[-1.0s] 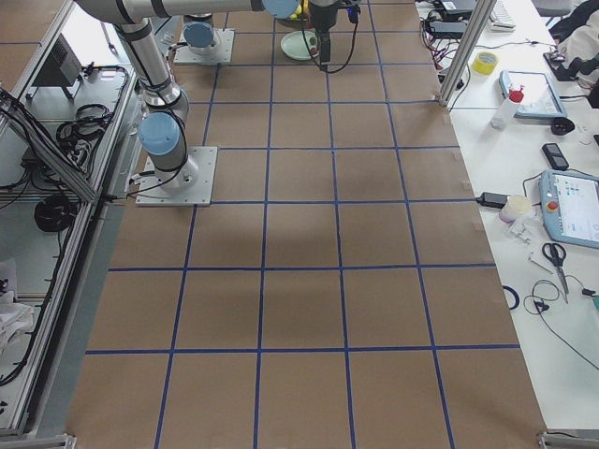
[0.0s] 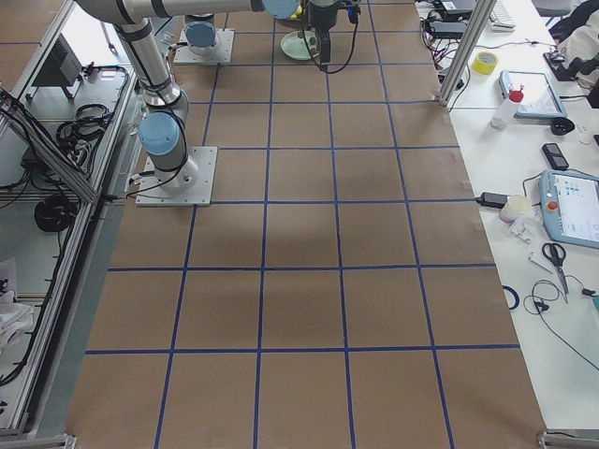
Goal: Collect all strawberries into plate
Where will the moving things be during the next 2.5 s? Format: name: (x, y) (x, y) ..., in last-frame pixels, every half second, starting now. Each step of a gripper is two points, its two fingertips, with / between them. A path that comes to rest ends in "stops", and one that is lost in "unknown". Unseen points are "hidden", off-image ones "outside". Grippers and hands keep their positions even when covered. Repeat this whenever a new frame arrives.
robot's left gripper: (304, 24)/(307, 30) (308, 11)/(314, 23) outside/(322, 6) outside outside outside

